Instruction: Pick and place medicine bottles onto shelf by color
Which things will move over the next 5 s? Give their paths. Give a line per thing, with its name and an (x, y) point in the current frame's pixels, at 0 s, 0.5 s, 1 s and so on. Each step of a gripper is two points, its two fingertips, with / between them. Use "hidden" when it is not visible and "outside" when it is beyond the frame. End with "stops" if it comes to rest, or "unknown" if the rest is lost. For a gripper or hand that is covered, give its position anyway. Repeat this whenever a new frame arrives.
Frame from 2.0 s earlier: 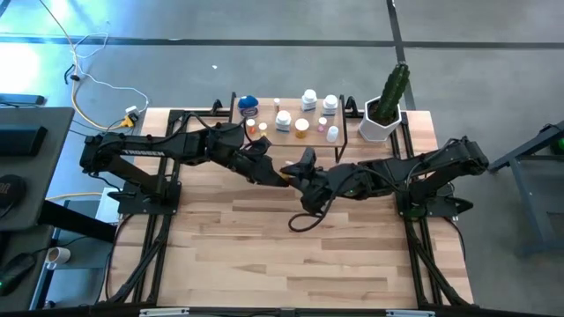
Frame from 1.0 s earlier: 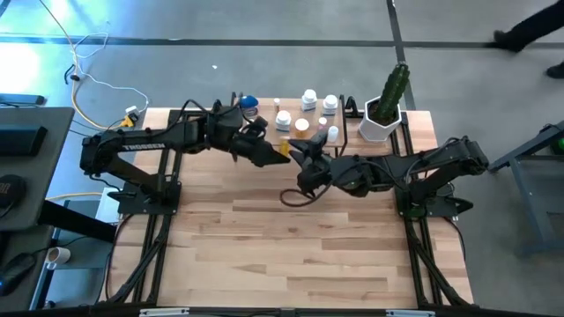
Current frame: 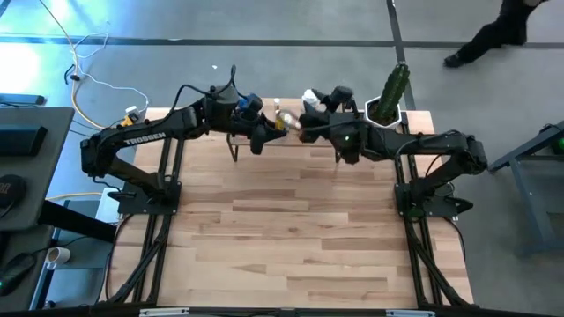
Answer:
robot's right gripper: (305, 101)/(312, 90) (305, 89)/(315, 80) (291, 100)/(298, 92) (282, 111)/(288, 103) (279, 117)/(285, 109) (280, 115)/(286, 106) (282, 108)/(286, 98) (290, 113)/(289, 102) (282, 118)/(281, 106) (274, 126)/(273, 116) (274, 124)/(274, 118)

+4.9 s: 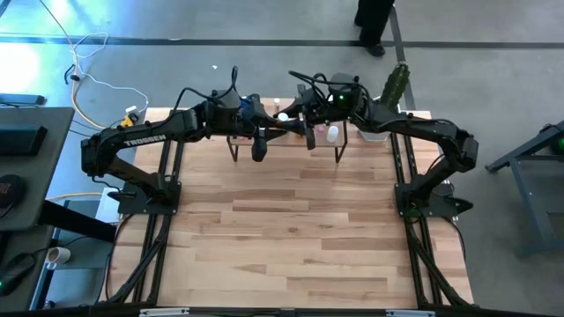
small amber bottle with white cap: (281, 122) (280, 122) (280, 122) (295, 109) (325, 95) (353, 96) (337, 116) (322, 137) (295, 139) (276, 141) (280, 137)
robot's left gripper: (285, 125)/(286, 131) (285, 125)/(286, 131) (280, 128)/(282, 139) (268, 118)/(272, 132) (264, 116)/(267, 131) (264, 115)/(268, 130) (264, 115)/(268, 130) (263, 112)/(267, 127) (255, 103)/(261, 117) (245, 98)/(251, 111) (245, 101)/(251, 114)
robot's right gripper: (274, 125)/(274, 118) (274, 124)/(274, 118) (274, 123)/(274, 117) (285, 107)/(287, 101) (317, 92)/(319, 86) (351, 91)/(354, 86) (337, 115)/(340, 111) (315, 133)/(317, 129) (288, 136)/(291, 132) (269, 139)/(272, 134) (273, 136)/(276, 132)

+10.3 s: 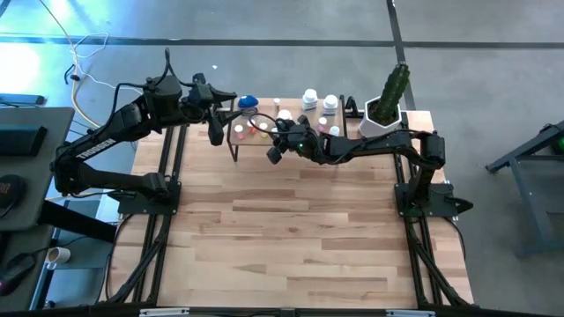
robot's right gripper: (269, 132)/(273, 128) (268, 132)/(274, 126) (266, 130)/(272, 124) (270, 124)/(276, 117) (285, 112)/(293, 104) (314, 89)/(329, 75) (326, 99)/(337, 84) (323, 121)/(333, 107) (311, 145)/(321, 131) (298, 149)/(310, 136) (295, 149)/(307, 136)

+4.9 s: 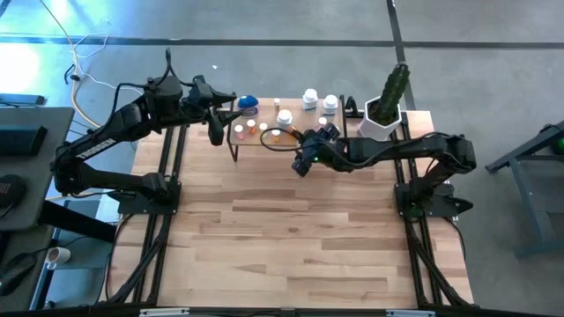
large amber bottle with white cap: (298, 136) (298, 136) (298, 136) (298, 136) (297, 136) (296, 134) (290, 127) (280, 132) (269, 153) (262, 180) (262, 196)
robot's left gripper: (237, 98)/(243, 112) (237, 98)/(243, 112) (237, 98)/(243, 112) (237, 98)/(243, 112) (237, 98)/(243, 112) (237, 99)/(243, 113) (234, 109)/(239, 122) (234, 122)/(239, 131) (236, 140)/(240, 143) (239, 169)/(238, 173) (241, 184)/(238, 188)
robot's right gripper: (295, 149)/(307, 136) (293, 147)/(306, 135) (293, 146)/(306, 135) (295, 144)/(304, 135) (295, 144)/(304, 136) (296, 145)/(305, 136) (295, 138)/(302, 126) (282, 131)/(283, 116) (276, 160)/(271, 145) (272, 183)/(266, 168) (273, 207)/(266, 190)

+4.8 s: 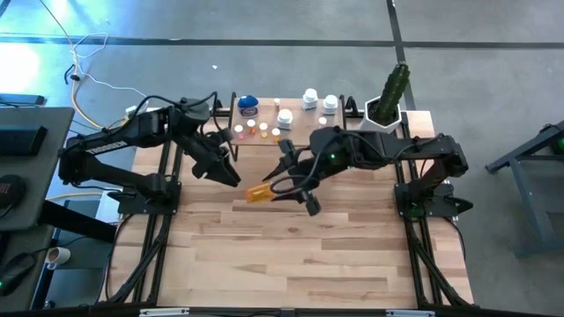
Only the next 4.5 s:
large amber bottle with white cap: (261, 193) (263, 202) (260, 203) (261, 203) (262, 203) (263, 202) (265, 201) (270, 184) (279, 164) (290, 140)
robot's left gripper: (239, 181)/(237, 185) (246, 188)/(242, 191) (251, 197)/(250, 199) (253, 212)/(254, 213) (254, 212)/(255, 212) (254, 212)/(255, 212) (256, 208)/(255, 209) (262, 194)/(261, 195) (277, 172)/(275, 177) (290, 146)/(289, 155)
robot's right gripper: (271, 198)/(264, 182) (273, 208)/(267, 192) (270, 211)/(264, 196) (271, 210)/(266, 196) (271, 211)/(266, 196) (272, 211)/(266, 196) (270, 206)/(266, 187) (277, 185)/(275, 165) (285, 145)/(288, 125) (291, 109)/(296, 90)

